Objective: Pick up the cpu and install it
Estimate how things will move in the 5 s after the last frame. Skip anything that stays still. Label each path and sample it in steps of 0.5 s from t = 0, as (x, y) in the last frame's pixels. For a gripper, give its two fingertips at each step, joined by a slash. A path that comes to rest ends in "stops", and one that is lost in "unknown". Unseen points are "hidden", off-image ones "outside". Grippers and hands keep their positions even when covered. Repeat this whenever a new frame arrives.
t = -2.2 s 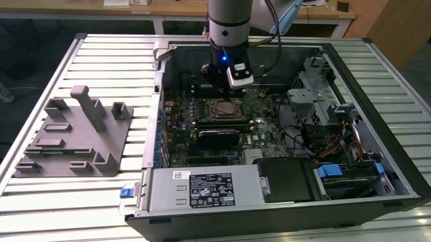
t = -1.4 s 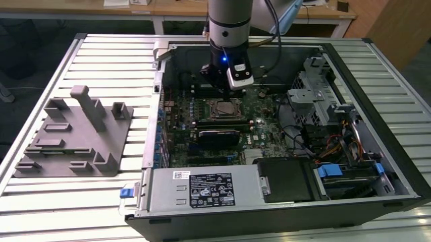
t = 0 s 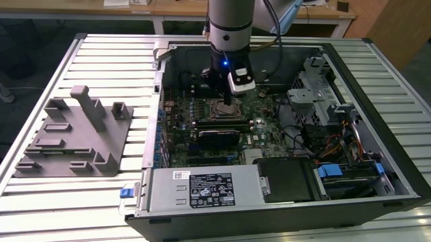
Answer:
gripper: (227, 102)/(227, 102) (228, 105)/(227, 104) (228, 107)/(228, 107) (228, 109)/(228, 109) (228, 111)/(228, 111) stops

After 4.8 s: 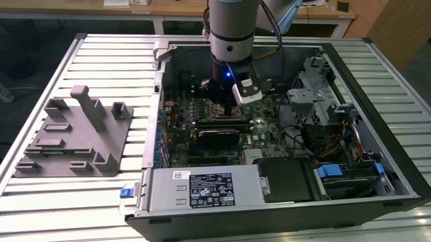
gripper: (227, 113)/(227, 113) (227, 113)/(227, 113) (227, 113)/(227, 113) (227, 114)/(226, 114) (226, 114)/(226, 114) (225, 114)/(225, 114) (225, 115)/(225, 115) (225, 115)/(225, 115) (223, 116)/(223, 116) (220, 116)/(220, 116) (218, 116)/(218, 116)

